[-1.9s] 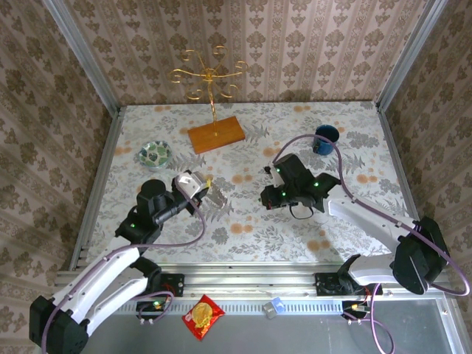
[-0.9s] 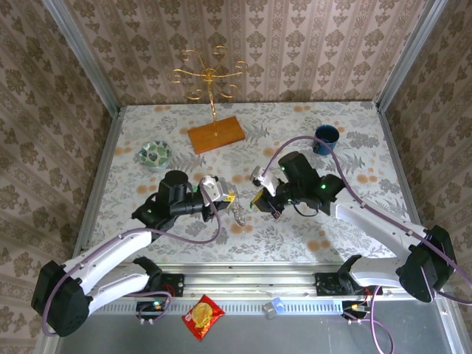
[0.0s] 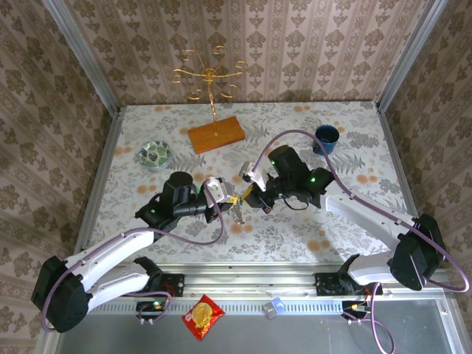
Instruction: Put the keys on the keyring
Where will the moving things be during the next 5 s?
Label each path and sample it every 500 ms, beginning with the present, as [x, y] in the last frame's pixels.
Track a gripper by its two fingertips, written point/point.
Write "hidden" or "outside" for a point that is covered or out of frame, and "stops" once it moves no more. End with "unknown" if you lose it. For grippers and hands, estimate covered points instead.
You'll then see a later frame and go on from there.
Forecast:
robot's right gripper: [243, 199]/[243, 199] [243, 197]/[243, 197] [241, 199]/[243, 197] [249, 200]/[252, 188] [245, 200]/[247, 192] [245, 197]/[246, 195] stops

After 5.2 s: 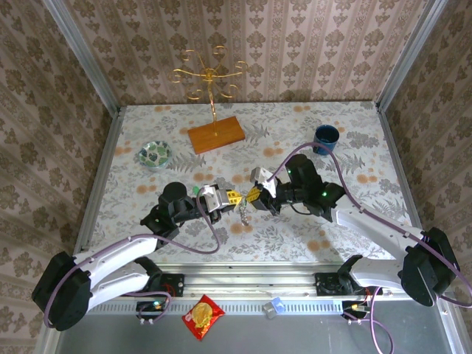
robot's right gripper: [247, 200]/[247, 198] [245, 200]/[245, 199] [247, 199]/[249, 191] [246, 198]/[248, 189] [244, 196]/[245, 193] [246, 197]/[246, 196] [248, 196]/[248, 196] [246, 200]/[246, 199] [251, 200]/[252, 189] [245, 196]/[246, 189] [247, 197]/[247, 197]

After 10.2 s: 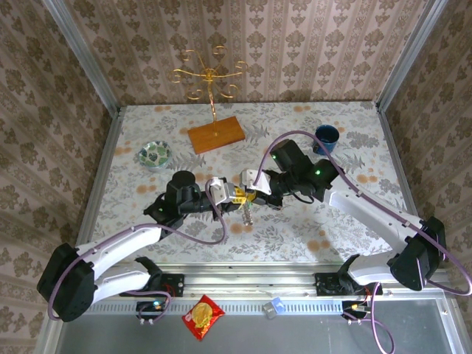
robot's right gripper: [249, 198]/[249, 198] [255, 202]/[255, 193] [255, 201]/[257, 192] [253, 200]/[255, 191] [251, 196]/[253, 189] [250, 193]/[251, 190] [251, 194]/[251, 192] [251, 194]/[251, 194] [253, 196]/[254, 189] [251, 197]/[253, 189] [249, 196]/[250, 192]

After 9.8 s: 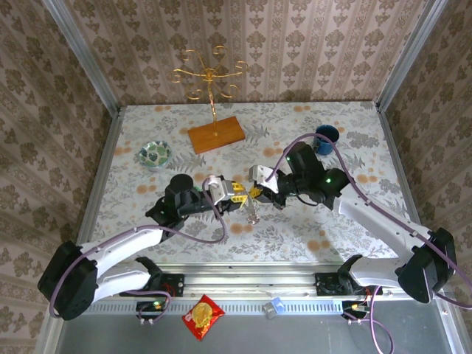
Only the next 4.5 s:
robot's left gripper: [245, 189]/[247, 196] [247, 195]/[247, 196] [247, 199]/[247, 199] [247, 198]/[247, 198] [248, 198]/[248, 198] [248, 198]/[248, 198] [247, 196]/[247, 197] [244, 195]/[244, 195] stops
robot's right gripper: [250, 194]/[250, 194] [249, 197]/[249, 197] [254, 199]/[255, 190] [253, 197]/[253, 195] [251, 200]/[252, 194] [251, 199]/[251, 192] [250, 197]/[250, 196] [254, 205]/[255, 195] [246, 200]/[247, 191] [246, 197]/[247, 195]

